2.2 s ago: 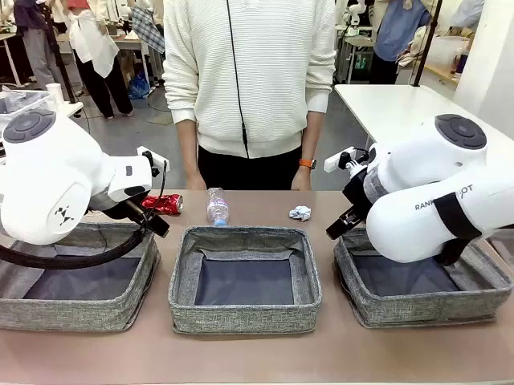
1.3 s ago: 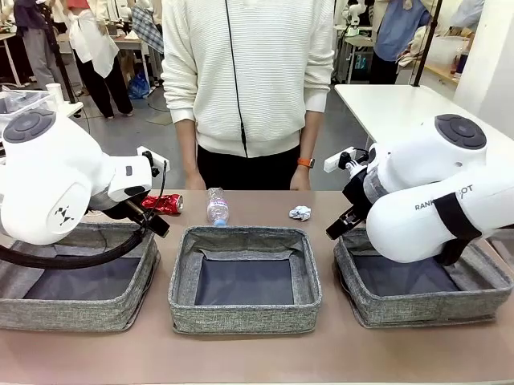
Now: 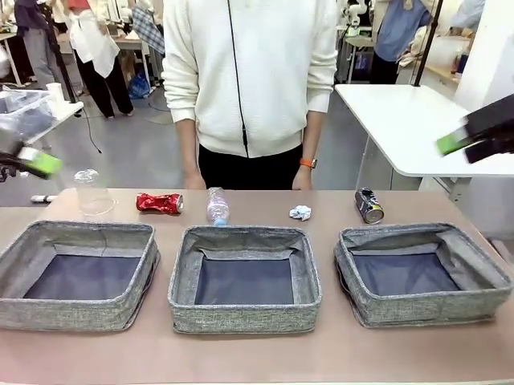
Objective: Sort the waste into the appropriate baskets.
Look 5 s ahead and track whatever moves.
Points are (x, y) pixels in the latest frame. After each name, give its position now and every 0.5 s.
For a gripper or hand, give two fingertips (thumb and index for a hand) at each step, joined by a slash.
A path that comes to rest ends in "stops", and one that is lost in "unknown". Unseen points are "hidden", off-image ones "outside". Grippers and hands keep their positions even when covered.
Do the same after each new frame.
hand on the right: (294, 195)/(300, 205) (293, 196)/(298, 205) (290, 185)/(298, 197) (286, 172)/(299, 187) (283, 159)/(300, 177) stops
robot's left gripper: (70, 173)/(62, 173) outside stops
robot's right gripper: (458, 162)/(429, 156) outside outside outside outside outside (493, 179)/(482, 148) (383, 242)/(358, 235) (369, 230)/(343, 225) (334, 210)/(307, 208) (321, 214)/(295, 209)

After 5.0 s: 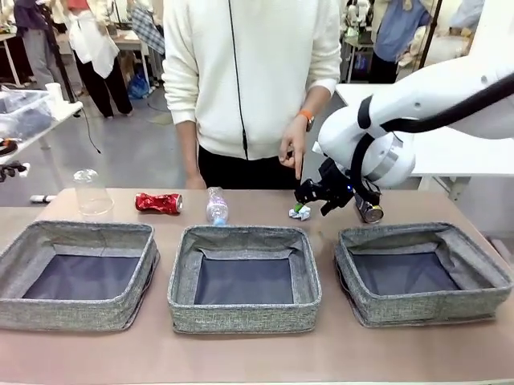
crumpled white paper ball: (300, 213) (300, 213) (301, 213) (298, 212) (296, 211) (297, 211) (297, 211) (298, 209) (304, 204) (304, 201) (341, 181)
hand on the left: (204, 197)/(198, 206) (204, 197)/(198, 206) (204, 197)/(198, 206) (203, 196)/(197, 206) (202, 196)/(197, 205) (202, 196)/(197, 205) (202, 196)/(196, 205) (202, 196)/(196, 205) (201, 196)/(195, 205) (196, 196)/(190, 205) (186, 193)/(181, 204)
hand on the right: (282, 160)/(298, 180) (281, 160)/(297, 180) (280, 160)/(296, 179) (279, 160)/(295, 179) (280, 160)/(295, 179) (280, 160)/(296, 179) (280, 160)/(296, 179) (281, 160)/(297, 179) (279, 160)/(294, 178) (275, 164)/(288, 180) (285, 191)/(292, 200)
robot's right gripper: (321, 214)/(295, 209) (313, 215)/(287, 210) (304, 216)/(296, 214) (300, 217)/(299, 217) (300, 217)/(300, 217) (301, 217)/(300, 217) (301, 217)/(301, 217) (299, 215)/(299, 215) (306, 209)/(306, 209) (307, 207)/(306, 207) (349, 187)/(348, 186)

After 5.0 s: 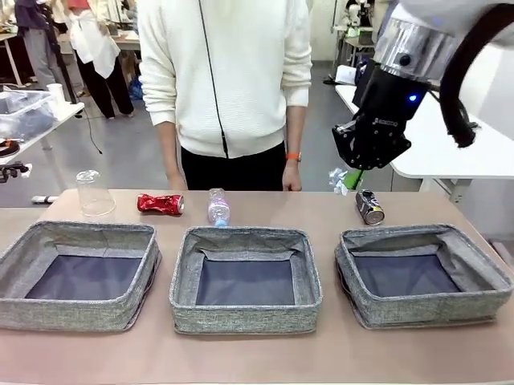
crumpled white paper ball: (341, 181) (304, 144) (267, 107) (257, 65) (255, 44) (255, 44) (255, 43) (255, 43) (267, 49) (298, 62) (328, 75)
hand on the left: (186, 193)/(181, 204) (183, 193)/(178, 204) (180, 193)/(176, 204) (188, 195)/(183, 205) (198, 198)/(193, 208) stops
hand on the right: (285, 191)/(292, 200) (284, 192)/(290, 201) (284, 193)/(289, 203) (288, 196)/(294, 206) (296, 198)/(301, 208) (294, 195)/(299, 205) (309, 185)/(322, 196) (335, 171)/(361, 184) (352, 162)/(386, 177) (354, 162)/(388, 178) (356, 163)/(390, 179)
robot's right gripper: (349, 187)/(348, 186) (348, 188)/(348, 188) (269, 118)/(269, 118) (261, 61)/(260, 61) (254, 48)/(254, 48) (254, 48)/(254, 48) (255, 48)/(254, 48) (255, 48)/(254, 48) (255, 48)/(254, 48) (256, 49)/(255, 49) (333, 69)/(333, 69)

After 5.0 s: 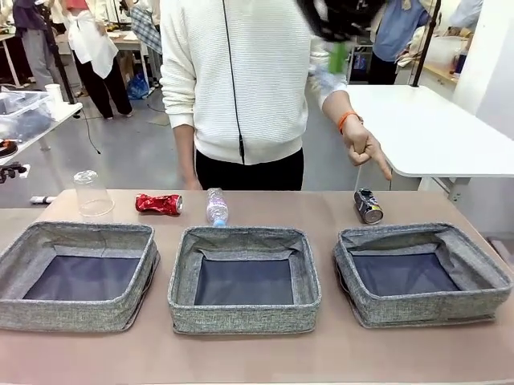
crumpled white paper ball: (328, 75) (424, 168) (431, 219) (422, 257) (414, 287) stops
hand on the left: (201, 198)/(195, 208) (201, 198)/(196, 208) (201, 198)/(196, 208) (201, 198)/(195, 208) (200, 198)/(194, 208) (190, 197)/(186, 207) (179, 197)/(175, 206) (178, 197)/(174, 207) (183, 197)/(178, 206) (186, 189)/(177, 197) (148, 158)/(124, 161)
hand on the right: (356, 163)/(390, 179) (357, 164)/(392, 180) (356, 164)/(390, 180) (355, 164)/(388, 180) (347, 165)/(375, 181) (312, 179)/(325, 191) (281, 196)/(287, 205) (276, 198)/(281, 208) (280, 198)/(285, 208) (288, 199)/(293, 209) (290, 201)/(294, 210)
robot's right gripper: (333, 69)/(333, 69) (446, 168)/(446, 168) (445, 252)/(444, 252) (454, 243)/(425, 237) (462, 242)/(419, 232) (427, 208)/(396, 181) (417, 122)/(430, 67) (418, 141)/(421, 92) stops

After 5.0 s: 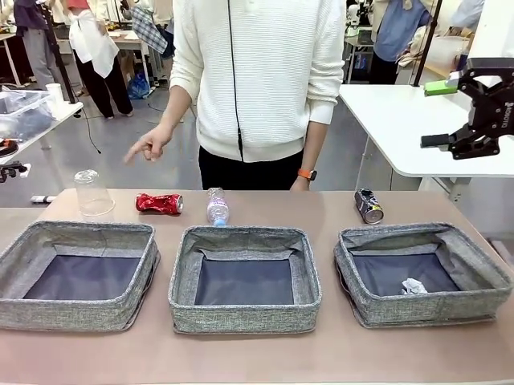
hand on the left: (148, 158)/(124, 161) (145, 161)/(117, 164) (144, 163)/(112, 167) (145, 165)/(114, 169) (147, 165)/(117, 170) (147, 165)/(118, 169) stops
robot's left gripper: outside outside outside outside/(7, 139) (9, 201)/(34, 183) (8, 229)/(32, 201) (32, 194)/(38, 170) (62, 181)/(58, 159) (76, 191)/(74, 173) (90, 199)/(91, 183) (97, 200)/(99, 184)

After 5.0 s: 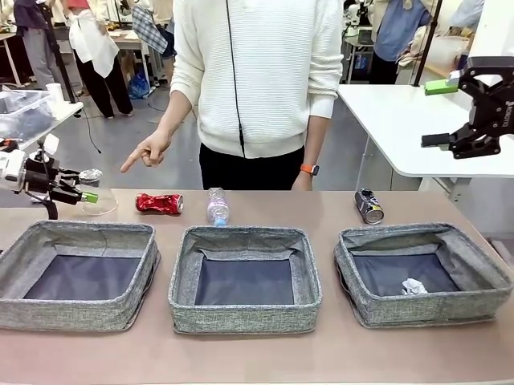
clear plastic cup: (97, 192) (99, 193) (99, 193) (85, 186) (55, 171) (36, 178) (25, 179) (30, 157) (78, 128) (142, 101) (174, 82)
hand on the left: (149, 165)/(121, 171) (149, 165)/(121, 171) (148, 165)/(121, 172) (153, 170)/(133, 175) (168, 180)/(162, 184) (175, 189)/(168, 196) (177, 192)/(171, 201) (182, 192)/(176, 202) (195, 193)/(189, 203) (208, 194)/(202, 203) (212, 193)/(206, 203)
hand on the right: (292, 197)/(296, 207) (292, 197)/(297, 207) (292, 197)/(297, 207) (287, 197)/(292, 206) (280, 196)/(285, 206) (273, 196)/(278, 206) (270, 197)/(275, 206) (275, 198)/(280, 207) (287, 201)/(291, 210) (299, 203)/(303, 213) (306, 204)/(310, 213)
robot's left gripper: (97, 200)/(99, 184) (101, 195)/(102, 191) (102, 195)/(102, 190) (98, 190)/(98, 190) (46, 164)/(46, 164) (24, 176)/(24, 176) (31, 182)/(31, 182) (32, 160)/(32, 161) (88, 136)/(87, 136) (160, 99)/(159, 100) (203, 64)/(202, 64)

